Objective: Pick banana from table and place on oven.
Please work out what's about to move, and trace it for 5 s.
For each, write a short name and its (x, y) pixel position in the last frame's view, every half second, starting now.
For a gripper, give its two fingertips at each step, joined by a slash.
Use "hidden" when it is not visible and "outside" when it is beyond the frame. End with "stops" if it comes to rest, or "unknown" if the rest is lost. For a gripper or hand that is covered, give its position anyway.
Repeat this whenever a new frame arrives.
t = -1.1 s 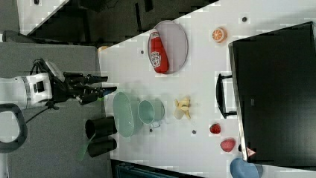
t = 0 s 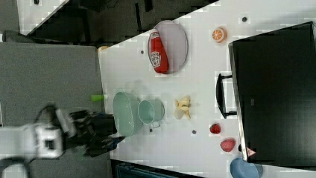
peeled toy banana: (182, 108) (182, 108) (182, 108) (182, 108) (179, 108) (160, 106) (142, 105) (161, 105) (205, 107) (249, 108) (270, 107)
black two-finger gripper: (115, 126)/(124, 138) (138, 115)/(148, 128) (161, 104)/(171, 118) (174, 101)/(185, 113) (174, 107)/(183, 114) (155, 106)/(163, 113) (136, 105)/(143, 111) (156, 106)/(162, 112) (201, 109)/(207, 115) (247, 112)/(253, 118) (265, 108)/(275, 118)

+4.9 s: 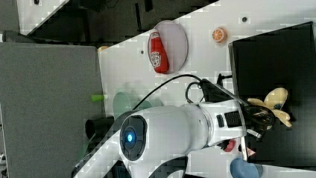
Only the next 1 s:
black two-finger gripper: (268, 112)/(274, 118) (248, 105)/(260, 116) (221, 107)/(231, 113)

